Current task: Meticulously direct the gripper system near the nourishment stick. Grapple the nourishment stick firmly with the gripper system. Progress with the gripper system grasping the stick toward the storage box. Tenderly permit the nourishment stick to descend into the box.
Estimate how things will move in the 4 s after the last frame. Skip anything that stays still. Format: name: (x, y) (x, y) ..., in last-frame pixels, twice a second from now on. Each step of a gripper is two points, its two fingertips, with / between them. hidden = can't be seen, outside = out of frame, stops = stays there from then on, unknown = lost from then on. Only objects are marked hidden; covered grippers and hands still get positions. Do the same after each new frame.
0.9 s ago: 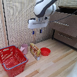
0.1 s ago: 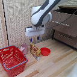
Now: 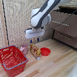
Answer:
yellow and red snack box: (35, 52) (35, 52) (35, 52) (35, 48) (34, 41) (32, 31) (26, 26) (18, 33) (12, 46)
gripper: (38, 41)/(32, 42) (37, 48)/(31, 49) (37, 50)/(32, 51) (35, 48)/(34, 49) (34, 39)/(33, 39) (32, 29)/(30, 29) (26, 24)/(24, 24) (18, 30)/(16, 30) (10, 43)/(8, 43)

